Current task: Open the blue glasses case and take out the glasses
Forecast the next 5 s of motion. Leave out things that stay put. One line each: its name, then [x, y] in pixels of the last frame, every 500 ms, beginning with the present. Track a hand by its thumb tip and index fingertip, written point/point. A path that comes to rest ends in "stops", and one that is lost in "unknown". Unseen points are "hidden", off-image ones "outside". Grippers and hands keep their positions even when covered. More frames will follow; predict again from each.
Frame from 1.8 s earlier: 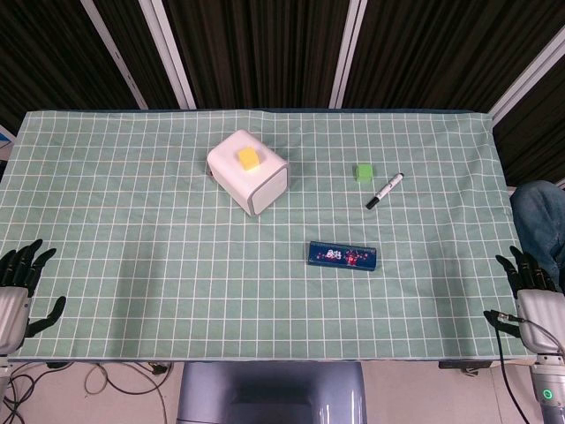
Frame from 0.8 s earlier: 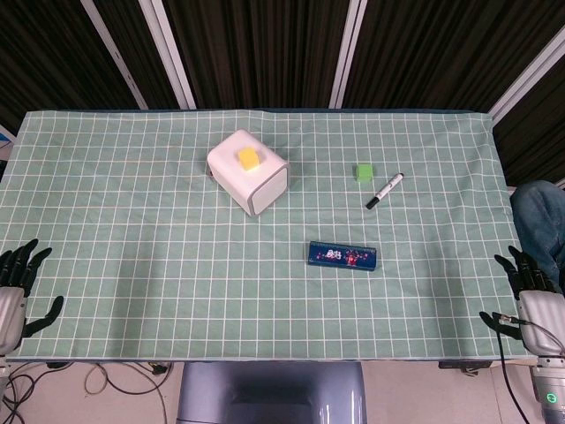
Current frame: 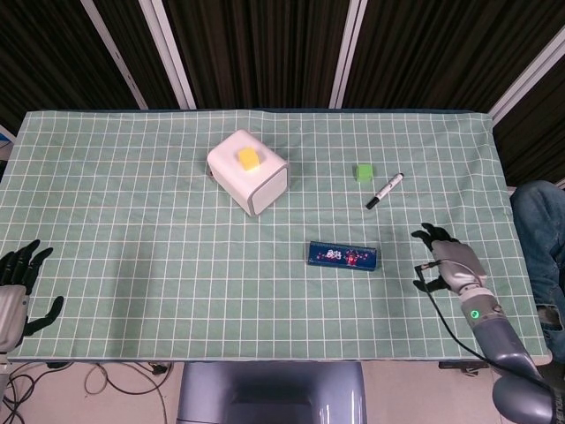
right robot hand: [414, 282]/[411, 234] [366, 276]/[365, 231] [337, 268]/[337, 231] [327, 267]/[328, 229] [321, 269]/[322, 230] [317, 271]/[318, 232] [316, 274]/[316, 235] stops

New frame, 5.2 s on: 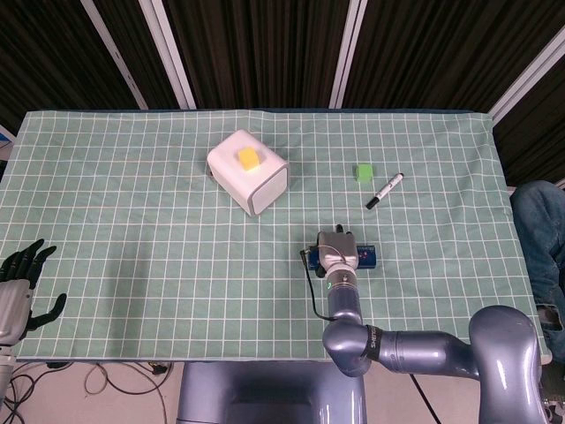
thin-framed glasses: hidden hidden hidden hidden [344, 272] [347, 269] [348, 265] stops
right robot hand: [320, 276]/[319, 237] [319, 276]/[318, 238] [316, 275]/[315, 238] [318, 273]/[316, 238] [321, 269]/[318, 236] [321, 266]/[319, 234] [320, 261]/[319, 231] [321, 256]/[320, 226] [326, 251]/[325, 220] [330, 249]/[329, 217] [333, 242]/[333, 204]

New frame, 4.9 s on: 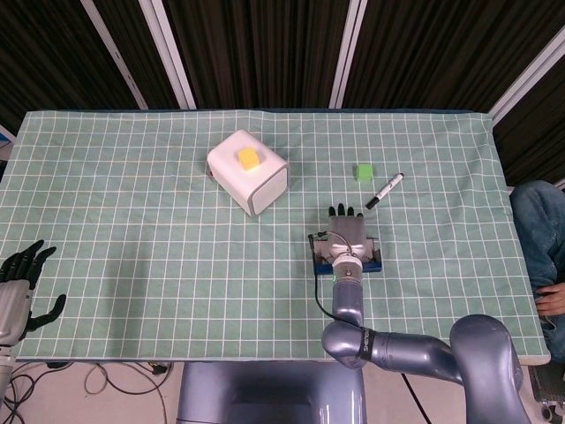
right robot hand: [332, 243]/[331, 208] [335, 237]/[340, 189] [348, 242]/[352, 194] [351, 244]/[355, 196] [354, 231]/[364, 185] [366, 231]/[376, 186] [367, 264]/[367, 216] [380, 288]/[377, 239] [395, 307]/[390, 257] [400, 325]/[395, 272] [391, 323]/[387, 271]

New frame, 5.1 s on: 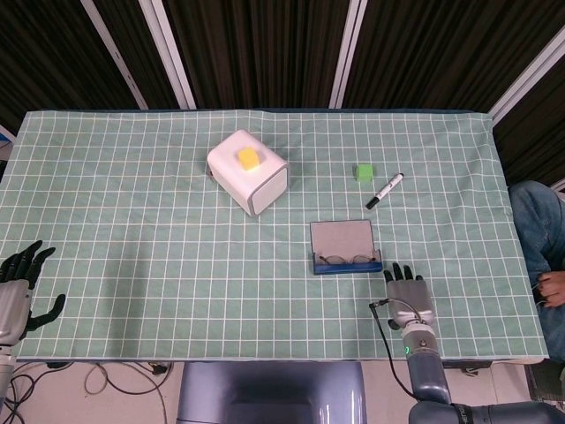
blue glasses case: [344, 247] [344, 247] [342, 245] [342, 244] [342, 244] [339, 240] [332, 237] [320, 236] [308, 238] stops
thin-framed glasses: [347, 261] [347, 259] [348, 256] [349, 254] [349, 254] [349, 250] [345, 244] [336, 238] [322, 237] [318, 237] [318, 237]
right robot hand: [390, 322]/[386, 270] [383, 317]/[381, 268] [381, 302]/[385, 260] [381, 290]/[387, 248] [374, 276]/[381, 236] [372, 257]/[384, 218] [369, 243]/[382, 204] [356, 233]/[370, 194] [341, 229]/[352, 189] [337, 237]/[340, 188] [341, 263]/[333, 212]

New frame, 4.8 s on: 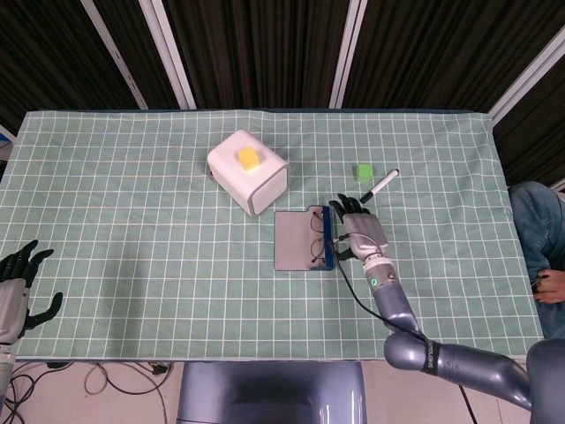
blue glasses case: [304, 239] [304, 239] [304, 239] [304, 239] [304, 240] [304, 242] [310, 249] [319, 252] [326, 253] [330, 252] [336, 250]
thin-framed glasses: [318, 237] [318, 237] [318, 237] [318, 237] [318, 237] [318, 237] [321, 240] [325, 240] [329, 239] [331, 237] [334, 235]
right robot hand: [335, 254]/[330, 202] [353, 279]/[340, 231] [347, 296]/[333, 249] [337, 304]/[319, 259] [338, 306]/[321, 262] [342, 307]/[326, 263] [354, 305]/[339, 260] [363, 296]/[352, 252] [369, 287]/[361, 245] [371, 281]/[364, 240] [373, 273]/[367, 233]

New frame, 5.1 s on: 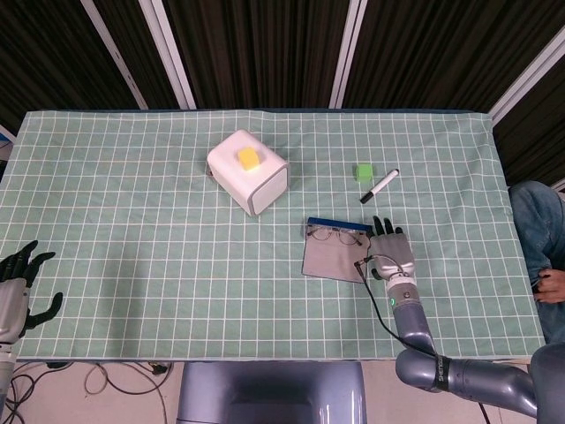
right robot hand: [373, 271]/[368, 231] [370, 267]/[365, 229] [357, 269]/[356, 223] [357, 251]/[355, 204] [345, 236]/[345, 193] [337, 233]/[338, 194] [332, 232]/[333, 197] stops

